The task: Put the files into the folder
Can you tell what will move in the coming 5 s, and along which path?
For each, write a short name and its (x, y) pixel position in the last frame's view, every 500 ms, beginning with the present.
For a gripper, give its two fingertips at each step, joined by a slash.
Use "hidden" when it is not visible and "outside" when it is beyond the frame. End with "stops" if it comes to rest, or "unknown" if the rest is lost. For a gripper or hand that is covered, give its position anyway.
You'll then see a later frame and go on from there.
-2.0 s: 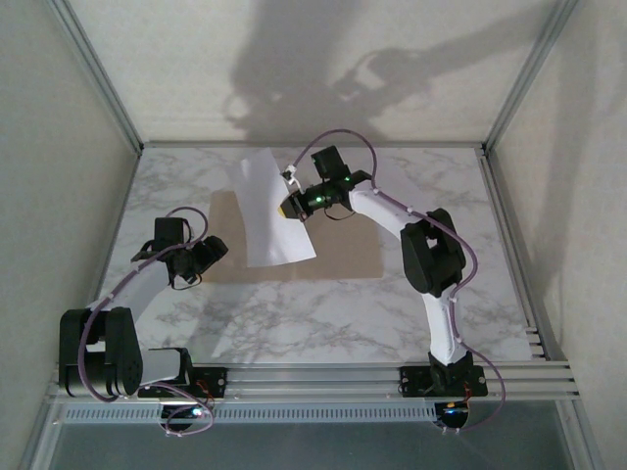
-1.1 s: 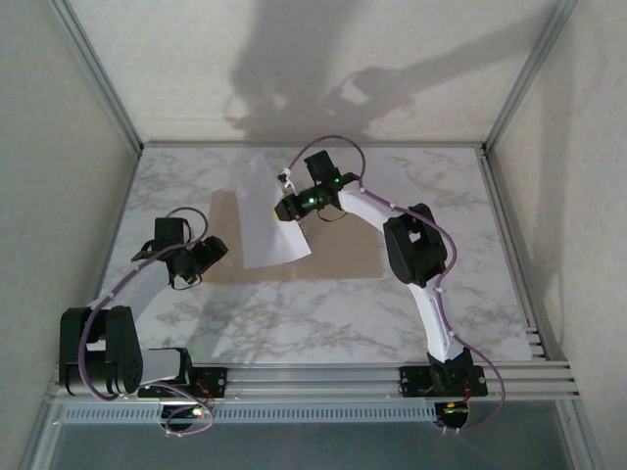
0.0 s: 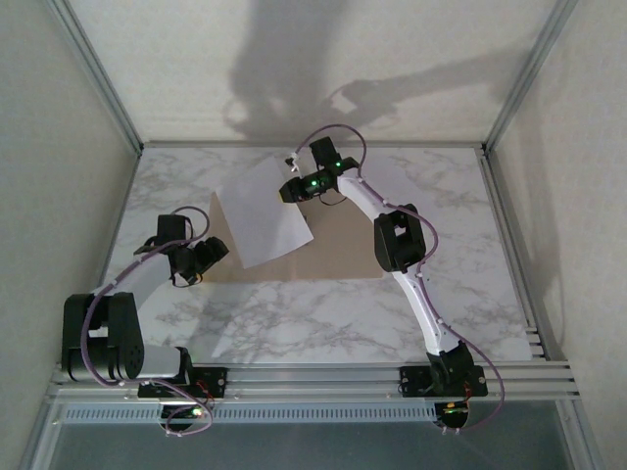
white paper sheet: (263, 212) (265, 215) (265, 216) (267, 213) (269, 211) (267, 220) (264, 222) (260, 221) (256, 221) (252, 221) (249, 221)
robot's right gripper: (280, 199)/(284, 198) (286, 205)/(287, 204) (287, 203)/(287, 203) (289, 204)/(289, 204) (287, 205)/(287, 205) (288, 214)/(289, 214) (285, 210)/(285, 210) (283, 214)/(283, 214) (278, 216)/(278, 216) (276, 215)/(276, 215) (271, 216)/(271, 216)

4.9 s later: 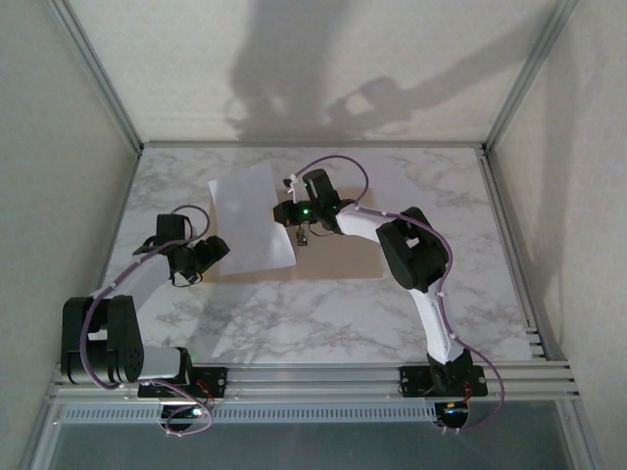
robot's right gripper: (272, 216)/(272, 216) (270, 217)/(270, 217) (262, 216)/(269, 215) (262, 206)/(270, 206) (261, 201)/(268, 201) (262, 201)/(265, 201) (268, 204)/(269, 204) (278, 200)/(278, 200) (281, 210)/(281, 210) (276, 213)/(276, 213) (275, 217)/(275, 217)

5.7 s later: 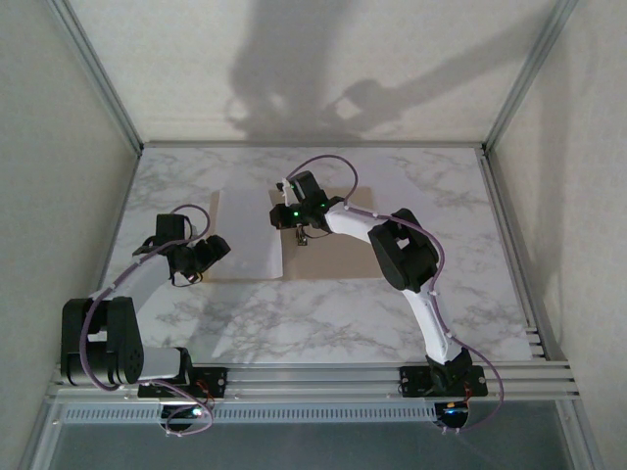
robot's left gripper: (206, 267)/(225, 251) (211, 236)/(232, 222) (238, 214)/(264, 208) (249, 225)/(275, 223) (245, 224)/(270, 221) (245, 224)/(270, 222) (248, 224)/(274, 224) (244, 224)/(270, 224) (243, 221)/(270, 221) (245, 218)/(272, 217) (242, 231)/(268, 229)
robot's right gripper: (271, 219)/(272, 219) (268, 217)/(278, 215) (305, 205)/(315, 204) (331, 241)/(341, 241) (334, 247)/(345, 247) stops

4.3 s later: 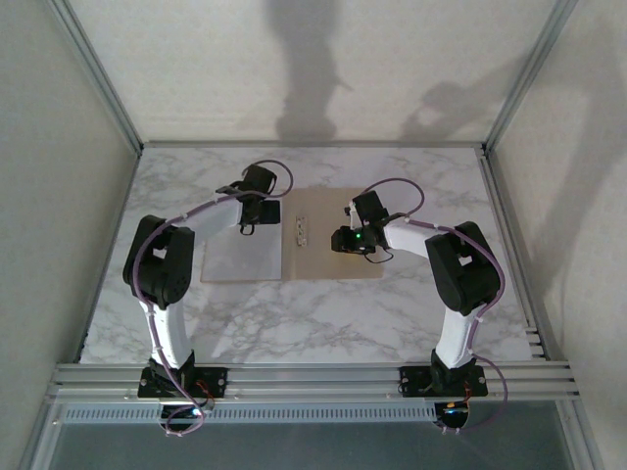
robot's left gripper: (243, 215)/(271, 214) (244, 227)/(270, 225) (240, 233)/(266, 231) (238, 232)/(264, 232) (241, 228)/(267, 228) (270, 210)/(296, 207) (292, 228)/(309, 224) (297, 242)/(303, 240) stops

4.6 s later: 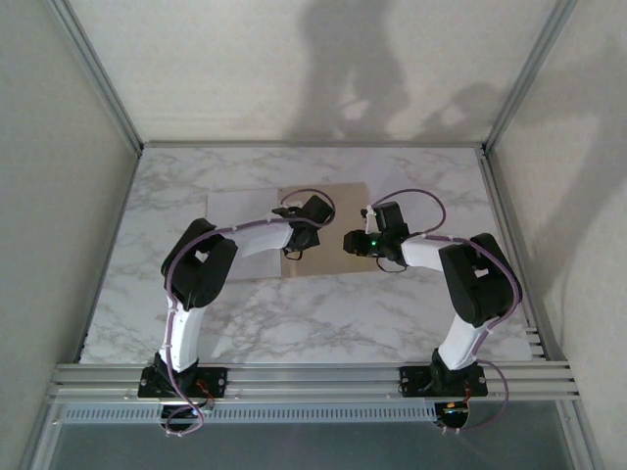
white paper sheet: (242, 233) (244, 227) (246, 222) (249, 217) (246, 224) stops

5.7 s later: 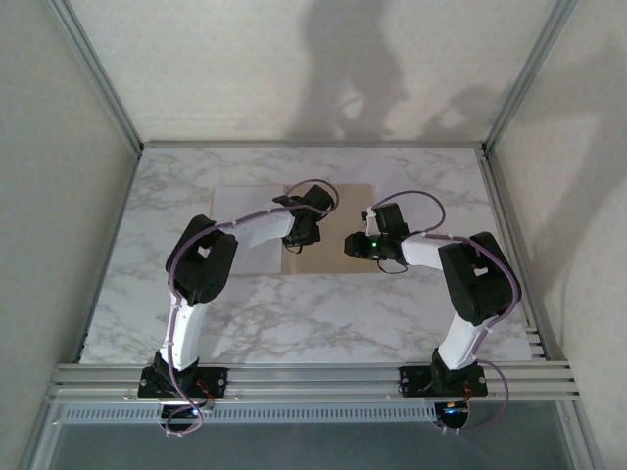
robot's left gripper: (298, 239)/(304, 238) (299, 239)/(303, 238) (301, 240)/(303, 240) (302, 242)/(303, 241) (304, 240)/(304, 240) (303, 231)/(303, 231) (291, 215)/(303, 214) (287, 223)/(293, 223) (292, 232)/(297, 231) (289, 195)/(297, 193) (281, 203)/(290, 202)

